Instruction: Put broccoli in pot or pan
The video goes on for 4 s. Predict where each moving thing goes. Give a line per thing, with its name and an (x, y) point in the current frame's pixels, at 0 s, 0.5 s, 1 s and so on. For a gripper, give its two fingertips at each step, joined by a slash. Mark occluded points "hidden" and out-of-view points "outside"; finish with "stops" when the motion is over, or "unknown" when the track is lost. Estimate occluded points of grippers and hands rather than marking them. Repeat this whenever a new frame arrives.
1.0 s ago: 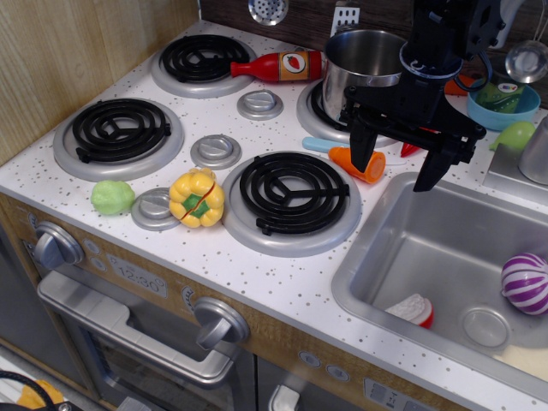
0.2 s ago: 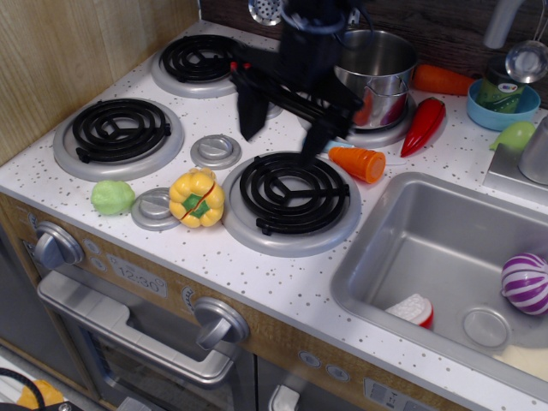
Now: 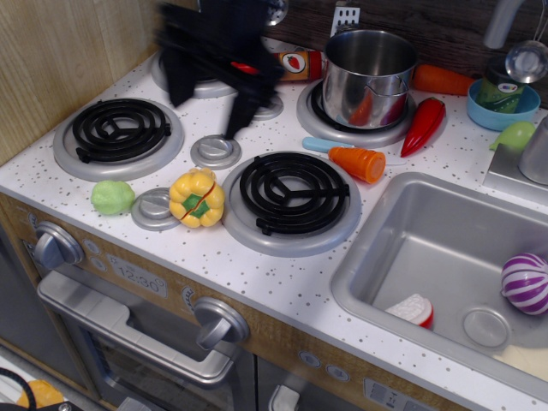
light green toy broccoli: (113, 198) (113, 198) (113, 198) (113, 198) (115, 192) (119, 178) (123, 164) (196, 99) (327, 55)
black robot gripper: (177, 105)/(230, 140) (105, 122)/(151, 155) (86, 160)/(121, 185) (83, 172)/(119, 199) (85, 178)/(121, 204) (93, 173)/(130, 196) (102, 169)/(139, 188) (172, 104)/(215, 122) (301, 60)/(344, 80)

